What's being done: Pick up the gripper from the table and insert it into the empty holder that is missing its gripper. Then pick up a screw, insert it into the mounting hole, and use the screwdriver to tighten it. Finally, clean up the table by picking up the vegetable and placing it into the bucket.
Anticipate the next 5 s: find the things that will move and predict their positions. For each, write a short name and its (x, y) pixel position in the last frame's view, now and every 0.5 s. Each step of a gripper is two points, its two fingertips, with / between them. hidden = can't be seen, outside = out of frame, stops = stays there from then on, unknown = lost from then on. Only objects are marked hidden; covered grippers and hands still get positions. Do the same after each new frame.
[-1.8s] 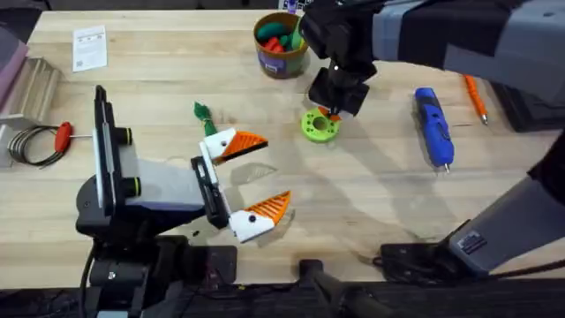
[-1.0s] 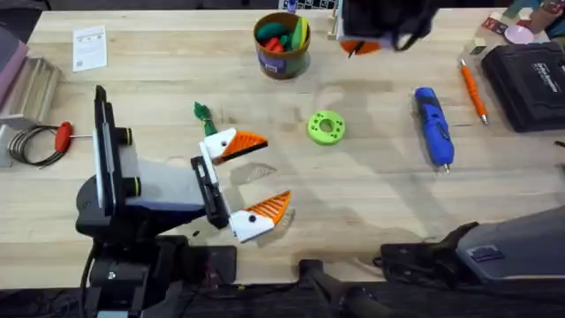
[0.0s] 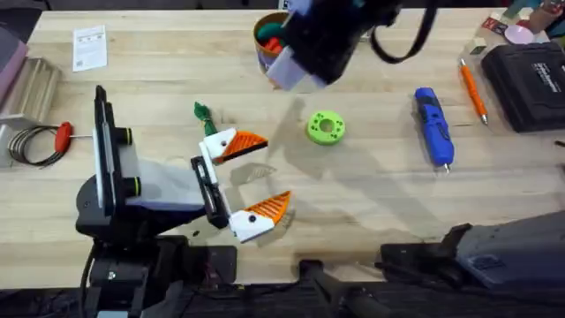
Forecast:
right gripper: (274, 85)/(276, 88) (250, 109)/(253, 113) (226, 134)/(229, 137) (222, 139)/(224, 142) (222, 139)/(224, 143) (222, 140)/(224, 143) (222, 140)/(224, 144) (222, 140)/(224, 144) (222, 141)/(224, 145) (224, 131)/(222, 153) (228, 115)/(219, 168)

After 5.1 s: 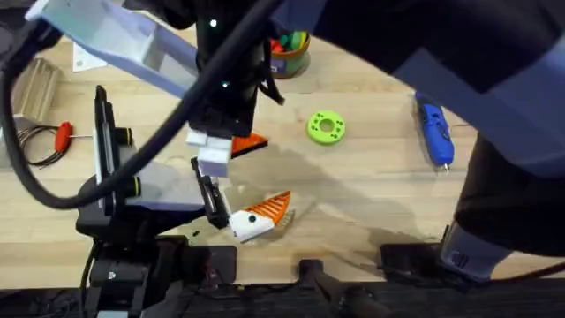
small black screw: hidden (223, 144) (223, 144) (223, 144) (223, 144) (229, 158) (232, 168) stops
left gripper: (267, 142)/(290, 191) (267, 142)/(290, 191) (267, 142)/(290, 191) (267, 142)/(290, 191) (267, 142)/(290, 191) (274, 154)/(284, 175) (278, 163)/(279, 165) stops
right gripper: (229, 111)/(218, 170) (281, 72)/(268, 132) (393, 46)/(378, 98) (459, 47)/(432, 92) (468, 59)/(428, 96) (468, 65)/(424, 97) (467, 74)/(423, 94) (463, 89)/(421, 95) (455, 108)/(409, 112) (448, 112)/(409, 115) (442, 114)/(412, 115)

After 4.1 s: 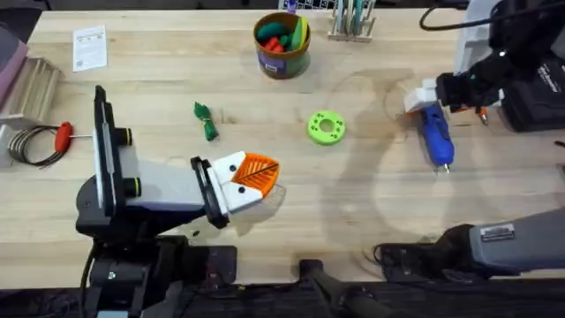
blue electric screwdriver: (434, 128) (434, 128) (434, 128) (433, 128) (436, 95) (441, 40) (429, 8) (369, 14) (321, 25) (288, 42) (255, 59)
right gripper: (453, 111)/(407, 115) (447, 113)/(410, 115) (441, 114)/(412, 116) (439, 115)/(414, 116) outside outside outside outside outside outside outside

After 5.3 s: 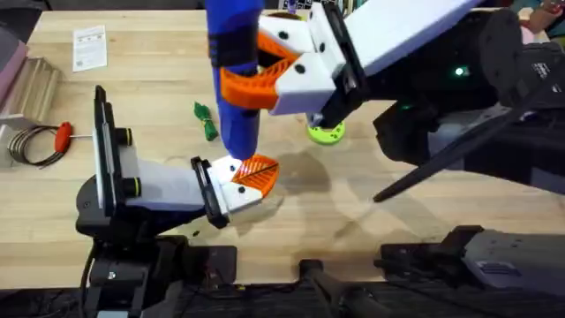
blue electric screwdriver: (236, 69) (222, 77) (209, 85) (204, 88) (204, 88) (203, 89) stops
right gripper: (227, 37)/(222, 79) (213, 46)/(208, 90) (200, 55)/(194, 101) (194, 58)/(189, 105) (194, 58)/(189, 105) (193, 59)/(188, 106) (192, 61)/(187, 109) stops

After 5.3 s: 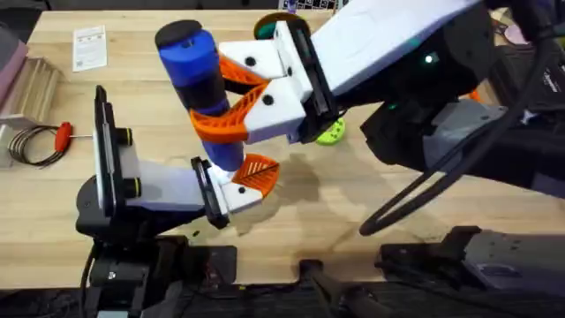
small black screw: hidden hidden (233, 168) (233, 168) (233, 168) (233, 168) (233, 168) (226, 150) (218, 139) (180, 129) hidden
blue electric screwdriver: (204, 94) (204, 95) (188, 31) (289, 51) (403, 72) (414, 98) (400, 108) stops
left gripper: (278, 163)/(279, 165) (278, 163)/(279, 165) (278, 163)/(279, 165) (278, 163)/(279, 165) (278, 163)/(279, 165) (278, 163)/(279, 165) (278, 163)/(279, 165) (270, 148)/(287, 185) (261, 134)/(288, 180) (222, 121)/(264, 145) (227, 105)/(247, 125)
right gripper: (194, 64)/(190, 111) (194, 65)/(189, 112) (161, 0)/(146, 4) (278, 22)/(257, 42) (395, 42)/(380, 75) (402, 80)/(388, 104) (383, 95)/(376, 119) (392, 71)/(373, 117) (405, 9)/(366, 51) (429, 42)/(382, 72) (431, 81)/(385, 102)

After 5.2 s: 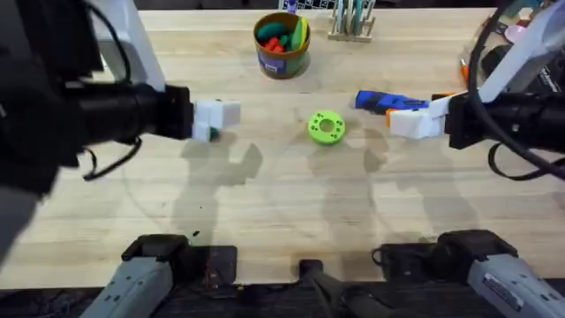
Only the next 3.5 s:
green toy asparagus bunch: (206, 121) (206, 121) (206, 121) (205, 117) (233, 59) (264, 7) (278, 31) (279, 38)
left gripper: (230, 99)/(240, 117) (182, 118)/(219, 108) (187, 137)/(226, 120) (200, 128)/(216, 121) (229, 64)/(240, 61) (258, 8)/(271, 5) (266, 31)/(288, 27) (244, 33)/(290, 29)

